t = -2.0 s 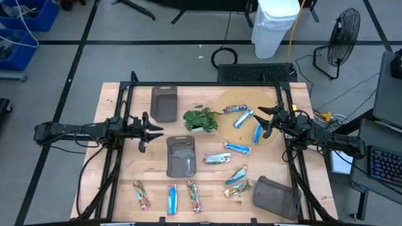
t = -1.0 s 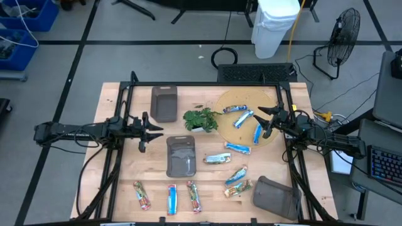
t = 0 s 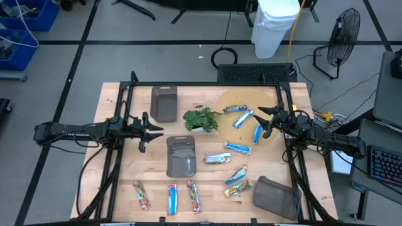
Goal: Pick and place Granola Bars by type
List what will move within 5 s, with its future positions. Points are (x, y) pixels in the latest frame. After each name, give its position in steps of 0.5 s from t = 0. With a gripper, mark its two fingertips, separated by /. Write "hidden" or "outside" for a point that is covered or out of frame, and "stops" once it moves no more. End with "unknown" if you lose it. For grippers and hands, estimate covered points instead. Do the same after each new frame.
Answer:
robot's right gripper: (253, 117)/(257, 109) (253, 117)/(257, 109) (253, 117)/(257, 109) (253, 117)/(257, 109) (254, 115)/(258, 107) (254, 115)/(258, 107) (254, 115)/(258, 110) (258, 129)/(263, 127) (257, 133)/(262, 131) (256, 134)/(261, 133) (254, 133)/(255, 133)

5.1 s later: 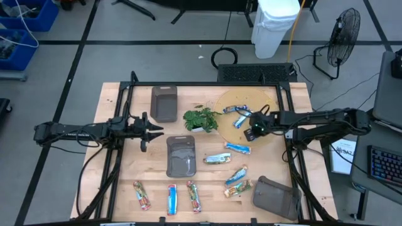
blue granola bar: (258, 130) (253, 148) (248, 166) (256, 187) (264, 200) (267, 199) (261, 191) (257, 185) stops
dark gray plastic tray: (276, 198) (276, 198) (276, 198) (276, 198) (276, 198) (276, 198) (276, 196) (271, 187) (270, 185) stops
robot's right gripper: (252, 132)/(252, 132) (233, 138)/(233, 138) (246, 167)/(246, 167) (257, 187)/(257, 187) (265, 204)/(265, 204) (271, 201)/(271, 201) (265, 187)/(265, 187) (255, 180)/(255, 180) (252, 181)/(252, 181) (254, 183)/(255, 183) (255, 188)/(259, 184)

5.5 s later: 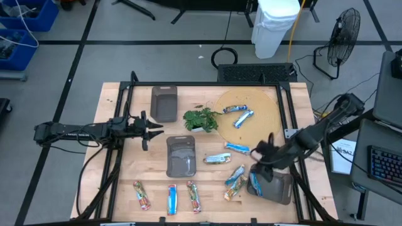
robot's right gripper: (254, 171)/(255, 166) (263, 111)/(268, 106) (271, 100)/(277, 97) (250, 119)/(254, 113) (247, 108)/(249, 103) (243, 114)/(245, 109) (245, 118)/(246, 112) stops

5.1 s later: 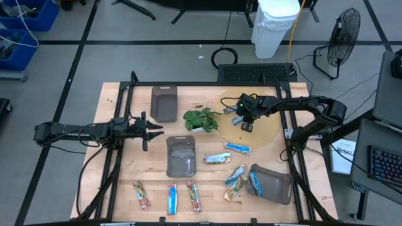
blue and silver granola bar: (242, 117) (243, 117) (244, 117) (243, 112) (244, 109) (246, 107) (257, 105) (271, 103) (270, 112) (263, 128) (258, 152)
robot's right gripper: (244, 118)/(245, 115) (245, 118)/(245, 118) (245, 118)/(245, 118) (244, 114)/(244, 114) (246, 108)/(246, 108) (247, 108)/(247, 108) (252, 105)/(252, 105) (267, 101)/(267, 101) (265, 113)/(265, 113) (259, 131)/(259, 131) (254, 151)/(254, 151)

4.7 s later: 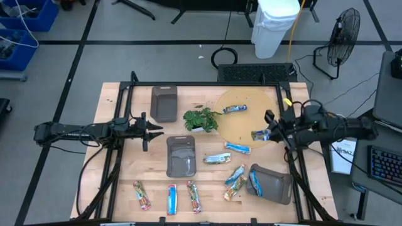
blue and silver granola bar: (262, 135) (255, 163) (260, 181) (266, 184) stops
robot's right gripper: (258, 136)/(258, 136) (256, 164)/(256, 164) (267, 184)/(267, 184) (274, 186)/(274, 186) (271, 186)/(271, 186) (271, 188)/(271, 188) (268, 186)/(270, 185) (255, 174)/(256, 170) (253, 133)/(255, 129) (241, 119)/(242, 115) (241, 98)/(242, 94)

